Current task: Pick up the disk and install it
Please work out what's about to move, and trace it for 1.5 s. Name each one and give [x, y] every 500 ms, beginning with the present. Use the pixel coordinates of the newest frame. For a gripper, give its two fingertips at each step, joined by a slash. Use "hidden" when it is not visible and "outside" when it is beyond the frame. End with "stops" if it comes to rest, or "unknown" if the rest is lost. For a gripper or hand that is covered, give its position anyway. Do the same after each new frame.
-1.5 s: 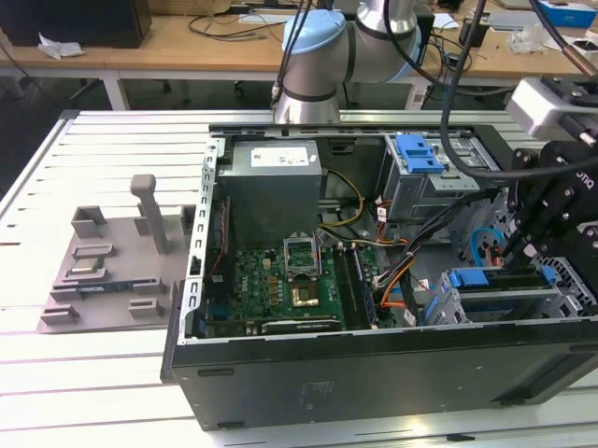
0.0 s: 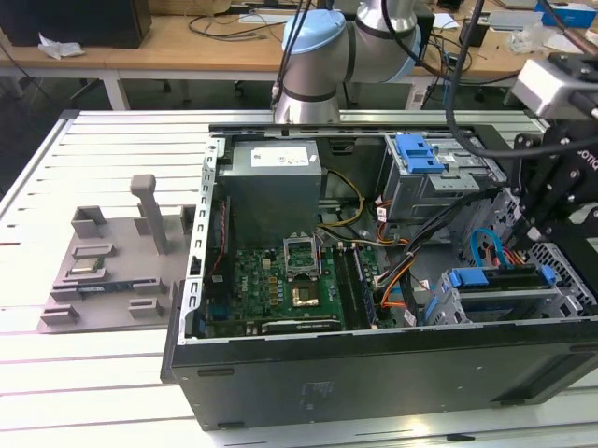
gripper: [517, 242]/[522, 248] [526, 233]/[527, 233] [532, 224]/[533, 225] [537, 219]/[537, 219]

